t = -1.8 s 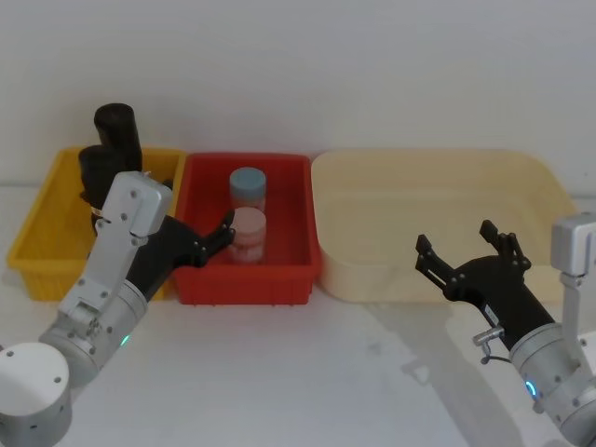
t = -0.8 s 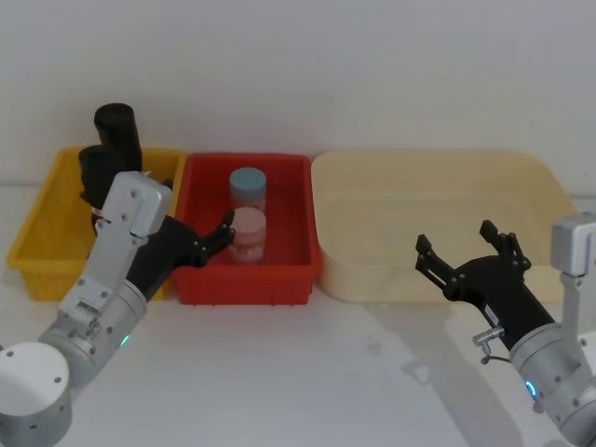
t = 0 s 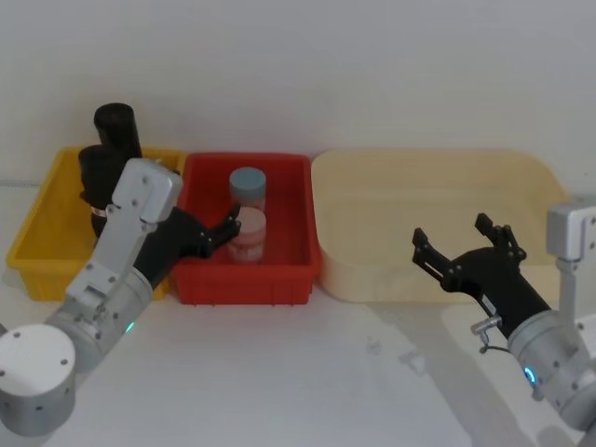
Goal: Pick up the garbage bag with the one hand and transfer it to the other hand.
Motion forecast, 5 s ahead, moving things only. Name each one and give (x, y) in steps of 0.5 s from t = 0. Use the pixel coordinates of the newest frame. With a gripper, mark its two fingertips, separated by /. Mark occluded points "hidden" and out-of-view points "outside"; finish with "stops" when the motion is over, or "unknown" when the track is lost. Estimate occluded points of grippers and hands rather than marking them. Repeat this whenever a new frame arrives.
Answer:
robot's left gripper: (182, 172)/(239, 206) (161, 153)/(219, 190) (83, 139)/(146, 174) (19, 152)/(85, 183) (10, 164)/(72, 189) (41, 166)/(97, 188) (53, 158)/(107, 179) (79, 147)/(130, 169) (102, 142)/(151, 165) (118, 144)/(149, 160) (124, 147)/(145, 157)
robot's right gripper: (416, 234)/(476, 218) (397, 213)/(454, 195) (363, 192)/(418, 172) (326, 183)/(381, 160) (303, 186)/(357, 164) (300, 192)/(353, 168) (306, 195)/(359, 170) (320, 196)/(371, 172) (321, 198)/(371, 174) (304, 201)/(353, 175) (269, 205)/(316, 178)

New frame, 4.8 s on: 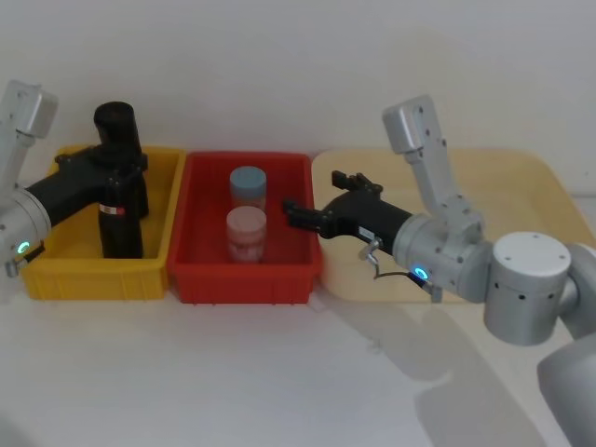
black garbage bag roll: (118, 200) (119, 200) (119, 200) (119, 200) (119, 200) (119, 200) (119, 200) (119, 200) (124, 170) (151, 93) (246, 78)
jar with pink lid: (246, 235) (246, 235) (246, 235) (246, 235) (246, 235) (246, 235) (245, 235) (244, 235) (245, 211) (277, 156) (353, 136)
robot's left gripper: (123, 146)/(146, 157) (125, 147)/(144, 157) (126, 148)/(143, 156) (126, 148)/(143, 156) (126, 148)/(143, 156) (126, 148)/(143, 156) (126, 148)/(143, 156) (126, 148)/(143, 156) (131, 112)/(149, 121) (153, 26)/(173, 36) (257, 10)/(275, 21)
robot's right gripper: (284, 203)/(331, 177) (251, 210)/(296, 182) (235, 219)/(278, 190) (216, 226)/(258, 195) (213, 235)/(254, 201) (215, 240)/(255, 206) (218, 239)/(251, 210) (221, 236)/(248, 212) (221, 211)/(249, 186) (249, 150)/(282, 123) (327, 127)/(364, 104)

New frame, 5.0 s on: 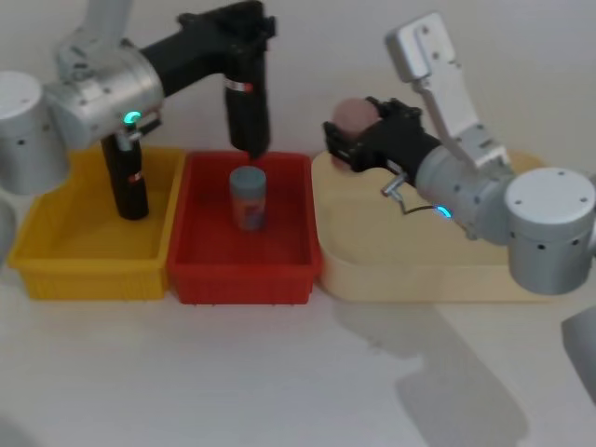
black garbage bag roll: (246, 78) (322, 86) (365, 90) (373, 90) stops
jar with pink lid: (353, 136) (431, 198) (481, 222) (488, 228) (482, 224) stops
robot's left gripper: (257, 10)/(275, 21) (354, 21)/(371, 32) (385, 24)/(401, 35) (395, 25)/(411, 36) stops
robot's right gripper: (327, 127)/(364, 104) (417, 135)/(459, 117) (452, 150)/(511, 129) (436, 147)/(494, 124) (389, 138)/(445, 111) (337, 119)/(390, 91) (322, 106)/(375, 81) (335, 112)/(389, 86) (343, 120)/(397, 92) (356, 117)/(411, 92) (352, 113)/(406, 92)

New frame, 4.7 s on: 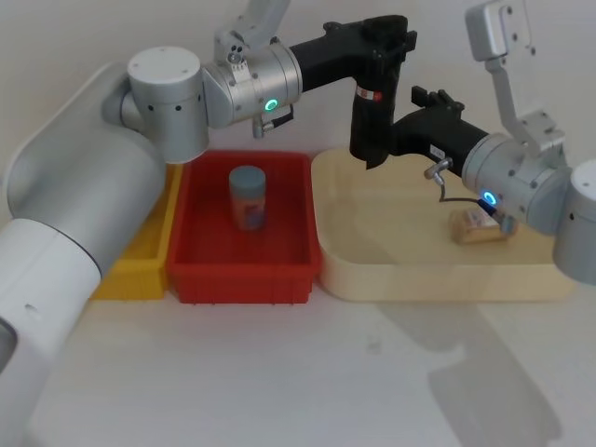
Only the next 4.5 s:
black garbage bag roll: (377, 91) (377, 91) (377, 91) (380, 89) (382, 87) (383, 86) (406, 82) (447, 79) (447, 132) (432, 167)
robot's left gripper: (399, 26)/(415, 36) (399, 26)/(415, 36) (399, 26)/(415, 36) (399, 26)/(415, 36) (399, 26)/(415, 36) (397, 24)/(418, 38) (387, 18)/(429, 45) stops
robot's right gripper: (356, 115)/(411, 92) (348, 107)/(403, 87) (344, 93)/(399, 74) (349, 86)/(389, 72) (354, 83)/(385, 73) (355, 82)/(385, 72) (375, 76)/(405, 67) (427, 71)/(458, 66) (443, 72)/(489, 68) (445, 74)/(501, 68)

